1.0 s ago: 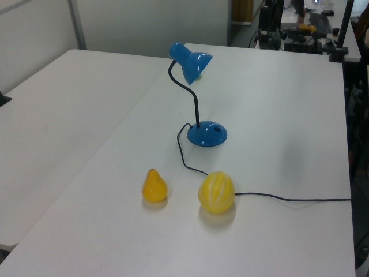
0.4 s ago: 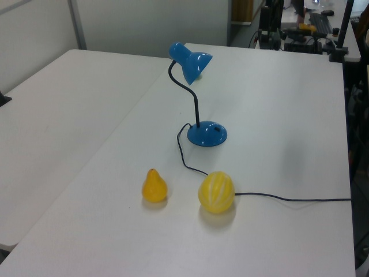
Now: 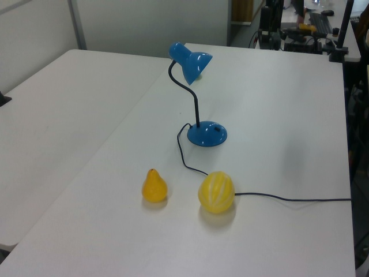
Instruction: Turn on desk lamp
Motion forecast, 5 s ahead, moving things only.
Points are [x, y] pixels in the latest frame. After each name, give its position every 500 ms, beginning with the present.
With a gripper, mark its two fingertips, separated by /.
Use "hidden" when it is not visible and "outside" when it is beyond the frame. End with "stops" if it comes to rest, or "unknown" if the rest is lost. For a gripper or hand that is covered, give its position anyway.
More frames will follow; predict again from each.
gripper: [273, 32]/[265, 42] [271, 38]/[267, 44] [269, 43]/[269, 43] [262, 72]/[262, 72] [253, 104]/[253, 104] [237, 125]/[237, 125] [225, 130]/[225, 130] [219, 126]/[218, 127] [217, 128]/[217, 128] stops

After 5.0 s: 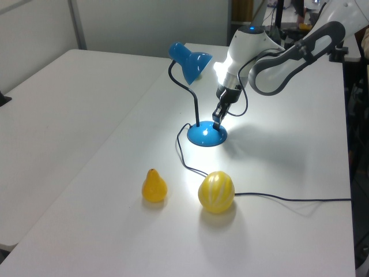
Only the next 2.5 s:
gripper: [216, 128]/[215, 128] [217, 128]/[217, 128] [231, 123]/[231, 123] [252, 104]/[252, 104] [256, 66]/[256, 66] [261, 48]/[259, 52]

